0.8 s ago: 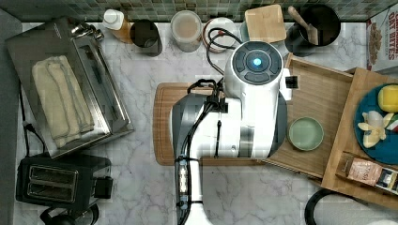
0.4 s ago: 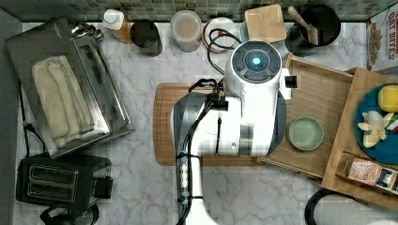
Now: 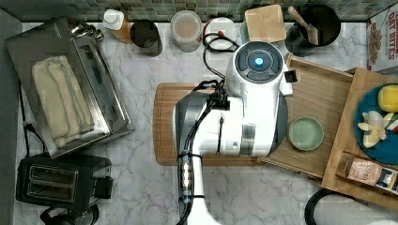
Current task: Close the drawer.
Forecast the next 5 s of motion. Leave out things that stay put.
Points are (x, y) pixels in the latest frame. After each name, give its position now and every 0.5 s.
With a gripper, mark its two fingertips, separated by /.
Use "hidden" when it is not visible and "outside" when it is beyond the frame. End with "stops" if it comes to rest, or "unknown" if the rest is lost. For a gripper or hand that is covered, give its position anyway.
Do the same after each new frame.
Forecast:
wooden drawer: (306, 117) (306, 117) (306, 117) (306, 117) (306, 117) (306, 117) (306, 117) (308, 118) (315, 120) (338, 127) (364, 134)
small green bowl: (306, 134) (306, 134) (306, 134) (306, 134) (306, 134) (306, 134) (306, 134) (308, 135) (314, 136) hidden hidden
gripper: (241, 104)/(236, 101) (240, 91)/(235, 88) (234, 95)/(229, 92) (239, 100)/(235, 98) (244, 99)/(238, 98) (245, 93)/(240, 92) (246, 95)/(241, 94) (254, 103)/(250, 103) (262, 103)/(257, 103) (284, 110)/(279, 110) (315, 118)/(310, 118)

